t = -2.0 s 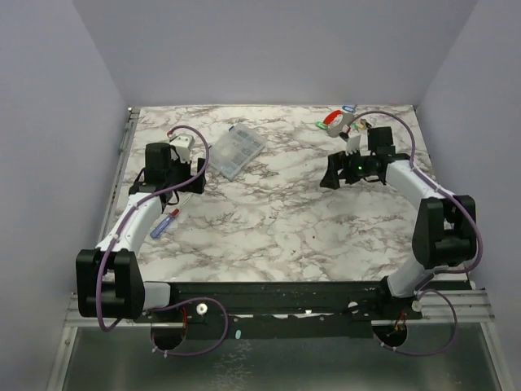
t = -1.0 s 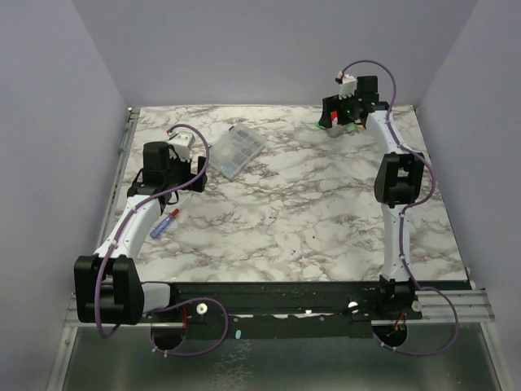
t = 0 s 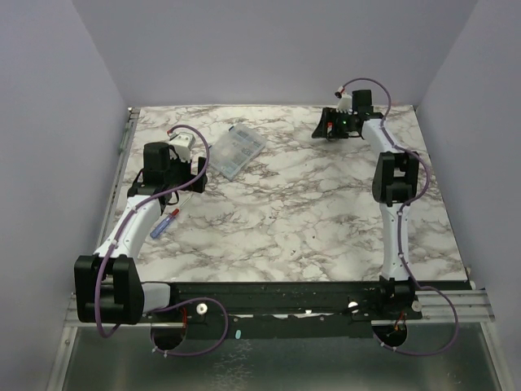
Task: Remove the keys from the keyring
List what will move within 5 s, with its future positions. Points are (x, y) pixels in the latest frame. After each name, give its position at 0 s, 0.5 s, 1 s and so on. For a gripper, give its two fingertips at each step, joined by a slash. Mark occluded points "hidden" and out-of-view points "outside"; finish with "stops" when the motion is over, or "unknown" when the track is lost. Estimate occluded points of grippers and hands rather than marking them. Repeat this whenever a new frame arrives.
metal keyring holder with red handle and tagged keys: (339, 127) (307, 170) (288, 198) (285, 203) (285, 202) (282, 202) (282, 201) (284, 198) (281, 193) (276, 186) (273, 179)
robot's left gripper: (181, 172)/(207, 179) (185, 172)/(210, 179) (203, 170)/(225, 179) (232, 170)/(251, 183) (237, 160)/(257, 169) (238, 164)/(257, 171) (237, 172)/(257, 176) (247, 188)/(263, 187) (257, 198)/(268, 189) (266, 194)/(271, 181) (268, 179)/(268, 178)
robot's right gripper: (311, 138)/(325, 139) (294, 184)/(305, 187) (281, 205)/(289, 202) (294, 199)/(304, 196) (291, 207)/(299, 199) (291, 213)/(295, 205) (293, 213)/(293, 212) (291, 199)/(292, 198) (288, 191)/(289, 191) (281, 190)/(281, 189) (279, 191)/(279, 191)

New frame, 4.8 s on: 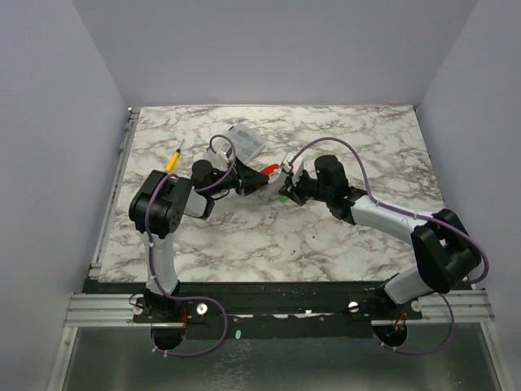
metal keyring holder with red handle and tagged keys: (274, 181) (272, 176) (270, 174) (271, 184) (278, 206) (277, 213) (275, 211) (274, 209) (273, 213) (275, 214) (277, 219)
robot's left gripper: (268, 182)/(268, 177) (269, 174)/(269, 173) (266, 166)/(267, 166) (262, 182)/(262, 183) (272, 205)/(272, 206) (271, 209)/(271, 210) (257, 193)/(258, 204) (256, 202)/(256, 202) (257, 203)/(257, 203) (260, 204)/(260, 204) (248, 184)/(252, 202)
robot's right gripper: (279, 190)/(280, 190) (274, 191)/(280, 180) (294, 180)/(306, 160) (297, 191)/(303, 167) (289, 208)/(290, 188) (284, 208)/(284, 207) (283, 204)/(283, 203) (283, 201)/(283, 199) (276, 210)/(276, 195) (264, 217)/(263, 210) (265, 217)/(265, 215)

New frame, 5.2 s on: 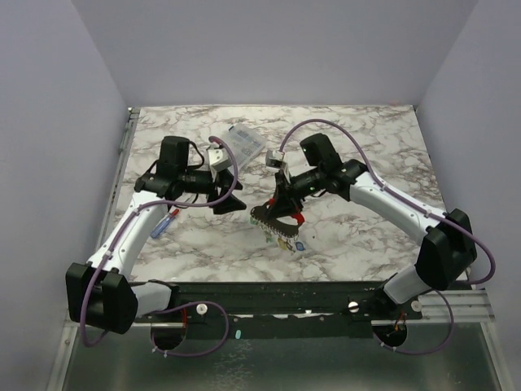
metal keyring holder with red handle and tagged keys: (278, 222) (278, 221) (276, 218) (274, 218) (274, 217) (274, 217) (284, 216) (283, 214) (273, 213) (262, 212) (280, 218)
robot's left gripper: (244, 188)/(247, 206) (247, 209)/(246, 230) (251, 213)/(249, 233) (252, 208)/(250, 226) (253, 208)/(252, 221) (254, 214)/(254, 214) (249, 200)/(249, 200) (253, 192)/(253, 192) (254, 192)/(254, 192) (263, 192)/(263, 193) (268, 195)/(268, 195)
robot's right gripper: (266, 217)/(266, 216) (266, 216)/(266, 214) (264, 213)/(264, 212) (262, 212)/(262, 211) (261, 212)/(261, 210) (261, 210)/(261, 209) (271, 209)/(271, 208) (272, 208)/(272, 207) (272, 212)/(272, 210) (274, 217)/(274, 210) (279, 211)/(278, 201)

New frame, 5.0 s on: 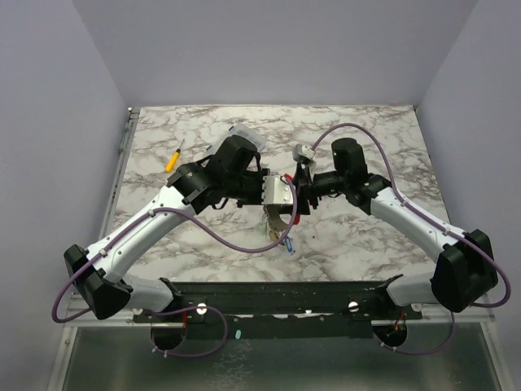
metal keyring holder with red handle and tagged keys: (280, 218) (271, 209) (274, 212) (276, 213) stops
robot's left gripper: (268, 195)/(268, 195) (271, 197)/(271, 198) (272, 197)/(272, 197) (272, 197)/(272, 198) (272, 198)/(272, 199) (274, 200)/(274, 200) (275, 199)/(275, 200) (270, 197)/(270, 197) (267, 207)/(267, 208) (267, 203)/(267, 203) (269, 198)/(269, 198)
robot's right gripper: (279, 211)/(278, 200) (277, 207)/(277, 199) (275, 206)/(275, 201) (275, 205)/(274, 200) (278, 199)/(278, 195) (278, 201)/(278, 196) stops

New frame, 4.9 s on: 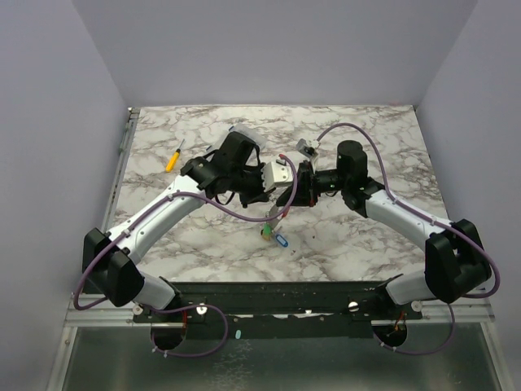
metal keyring holder with red handle and tagged keys: (275, 216) (272, 217) (269, 211) (270, 212) (271, 212) (273, 209) (274, 208) (275, 209) (277, 210) (270, 205) (267, 206)
robot's left gripper: (269, 199)/(269, 200) (268, 200)/(268, 200) (270, 196)/(270, 197) (276, 197)/(276, 198) (275, 190)/(275, 191) (278, 192)/(279, 193) (279, 194)/(279, 194) (277, 192)/(277, 193) (275, 189)/(275, 190) (270, 185)/(270, 185) (271, 191)/(272, 192)
robot's right gripper: (276, 202)/(276, 202) (276, 202)/(276, 202) (278, 197)/(279, 188) (280, 194)/(281, 186) (280, 198)/(281, 193) (278, 195)/(278, 189) (278, 197)/(278, 196) (279, 197)/(279, 196) (280, 197)/(280, 196) (281, 202)/(281, 201) (281, 203)/(280, 194)

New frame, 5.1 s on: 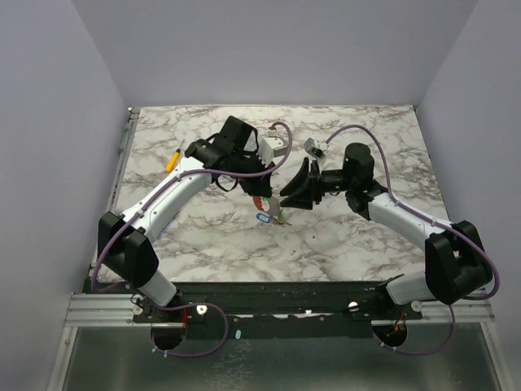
metal keyring holder with red handle and tagged keys: (268, 207) (268, 212) (267, 211) (266, 210) (271, 218) (273, 215) (267, 205) (263, 204) (258, 214) (250, 221) (248, 216)
robot's left gripper: (272, 195)/(272, 195) (275, 198)/(276, 199) (276, 199)/(276, 199) (277, 200)/(277, 200) (274, 200)/(274, 200) (273, 198)/(273, 198) (272, 191)/(272, 192) (268, 193)/(268, 193) (255, 206)/(255, 206) (251, 208)/(251, 208) (252, 202)/(253, 202)
robot's right gripper: (281, 203)/(280, 193) (281, 203)/(280, 193) (275, 207)/(275, 195) (272, 205)/(272, 194) (273, 204)/(273, 204) (275, 207)/(274, 207) (276, 211)/(275, 201) (276, 204)/(280, 186) (269, 202)/(272, 186) (259, 216)/(262, 196) (249, 213)/(254, 198)

